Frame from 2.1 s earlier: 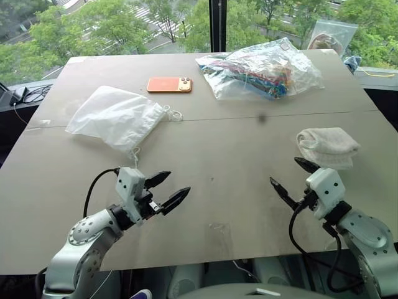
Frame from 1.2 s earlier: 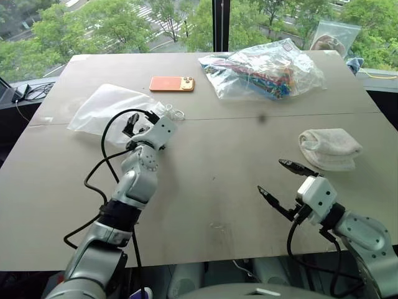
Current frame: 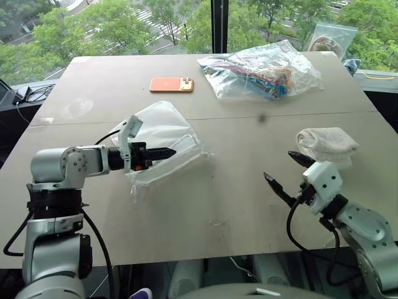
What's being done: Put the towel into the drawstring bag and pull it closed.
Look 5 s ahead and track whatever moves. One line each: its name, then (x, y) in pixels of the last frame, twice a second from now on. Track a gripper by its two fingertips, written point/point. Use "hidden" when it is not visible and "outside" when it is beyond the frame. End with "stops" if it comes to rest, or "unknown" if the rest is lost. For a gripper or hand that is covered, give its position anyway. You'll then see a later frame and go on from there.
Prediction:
white drawstring bag: (162, 143) (179, 137) (180, 138) (183, 135) (205, 123) (204, 116) (199, 107) (205, 126) (198, 130) (197, 135) (198, 136)
off-white folded towel: (328, 148) (326, 148) (319, 147) (299, 149) (229, 144) (223, 145) (224, 132) (220, 130) (209, 129) (203, 135) (201, 139)
left gripper: (175, 151)/(177, 152) (197, 140)/(198, 141) (199, 141)/(201, 142) (201, 133)/(203, 135) (221, 120)/(223, 121) (220, 138)/(221, 140) (219, 138)/(221, 140) (224, 131)/(226, 132) (229, 134)/(231, 136) (219, 135)/(220, 137) (208, 140)/(210, 142)
right gripper: (264, 173)/(288, 152) (322, 126)/(349, 120) (324, 155)/(328, 148) (307, 159)/(310, 153) (231, 151)/(237, 146) (223, 151)/(228, 146) (228, 138)/(231, 136) (222, 138)/(225, 137) (210, 144)/(214, 141) (221, 148)/(233, 139) (234, 140)/(256, 127)

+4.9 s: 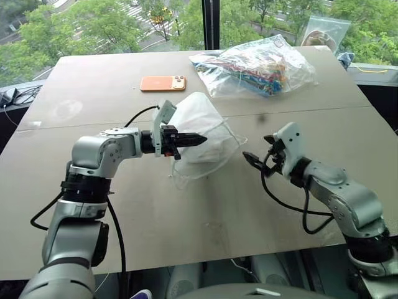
white drawstring bag: (199, 137) (198, 138) (197, 141) (196, 143) (195, 143) (192, 140) stops
off-white folded towel: (203, 140) (201, 142) (201, 147) (200, 151) (199, 150) (196, 147) stops
left gripper: (206, 138)/(208, 139) (204, 145)/(206, 146) (199, 151)/(201, 152) (196, 155)/(198, 156) (197, 154)/(199, 155) (197, 157)/(199, 159) (197, 159)/(199, 161) (197, 161)/(198, 163) stops
right gripper: (243, 152)/(264, 137) (235, 146)/(256, 133) (236, 154)/(255, 140) (235, 166)/(252, 149) (223, 165)/(240, 149) (247, 150)/(253, 146) (243, 147)/(249, 144) (229, 147)/(239, 142) (243, 137)/(248, 136) (234, 132)/(243, 128) (240, 143)/(248, 138)

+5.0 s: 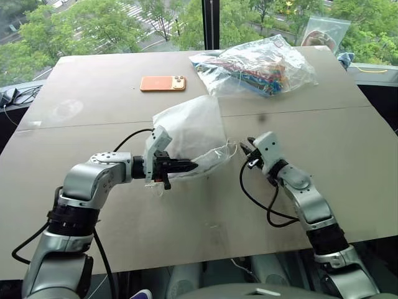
white drawstring bag: (190, 139) (190, 138) (190, 137) (189, 137) (189, 136) (189, 135) (188, 135) (188, 135) (197, 123) (195, 70) (203, 72)
off-white folded towel: (194, 145) (193, 146) (193, 145) (193, 144) (192, 143) (192, 143) (192, 143) (192, 143) (198, 130) (195, 82) (209, 100)
left gripper: (197, 164)/(198, 166) (190, 159)/(192, 161) (191, 162)/(193, 163) (183, 164)/(187, 167) (170, 166)/(177, 172) (156, 169)/(166, 178) (159, 175)/(170, 189) (172, 179)/(175, 181) (152, 144)/(154, 146) (114, 46)/(119, 47) (88, 49)/(93, 49)
right gripper: (240, 143)/(248, 138) (224, 159)/(236, 133) (221, 153)/(229, 135) (230, 139)/(234, 135) (239, 138)/(243, 134) (248, 136)/(251, 133) (250, 137)/(253, 135) (250, 137)/(253, 135) (265, 108)/(269, 106) (290, 38)/(296, 35) (330, 6)/(336, 3)

